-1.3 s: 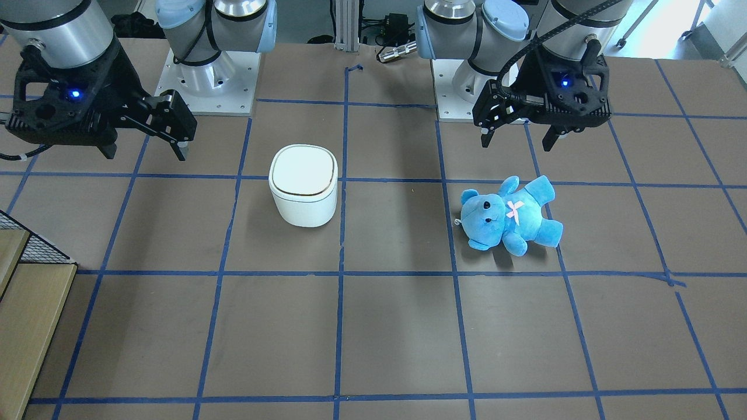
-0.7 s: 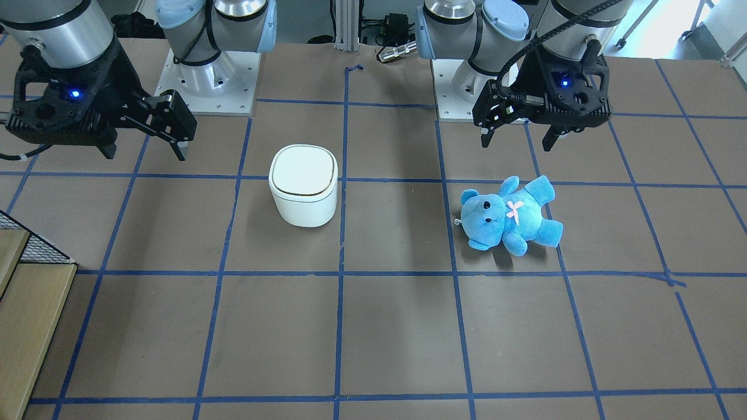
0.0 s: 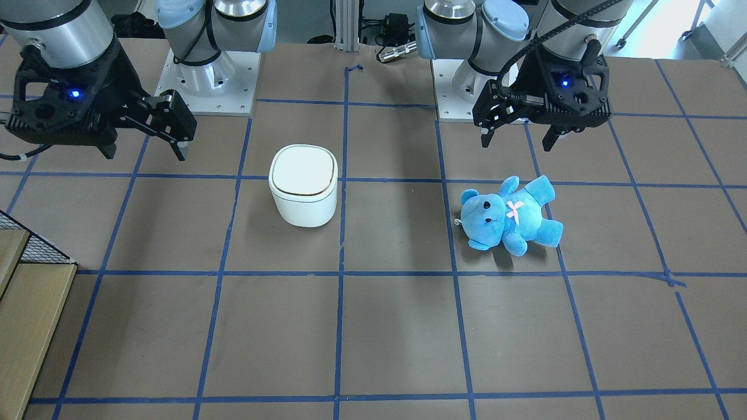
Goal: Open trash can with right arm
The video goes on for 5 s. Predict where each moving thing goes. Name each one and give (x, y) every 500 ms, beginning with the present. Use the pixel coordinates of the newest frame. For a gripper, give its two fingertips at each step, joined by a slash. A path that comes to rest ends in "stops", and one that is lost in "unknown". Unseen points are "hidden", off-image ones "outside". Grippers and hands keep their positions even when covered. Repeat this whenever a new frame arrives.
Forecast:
robot's right gripper: (180, 155)/(113, 152) (182, 154)/(115, 151) (213, 151)/(149, 144) (292, 141)/(241, 130) (298, 139)/(290, 136) (302, 153)/(302, 153) (295, 168)/(294, 168) (291, 168)/(291, 168) (291, 167)/(290, 167) (291, 170)/(291, 170) (288, 161)/(288, 161)

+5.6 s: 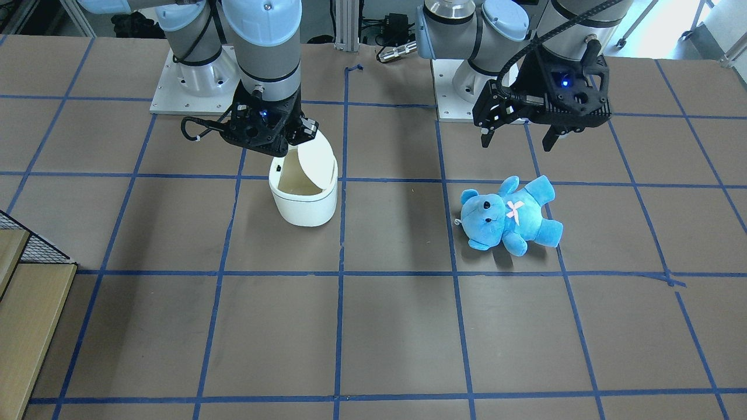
robot's right gripper: (274, 147)/(274, 147) (227, 142)/(226, 142) (196, 145)/(174, 142) (195, 146)/(130, 142) (195, 162)/(128, 159) (188, 173)/(120, 169) (186, 166)/(119, 161) (178, 166)/(111, 161) (174, 163)/(108, 158) (191, 155)/(128, 153) (197, 150)/(135, 148)

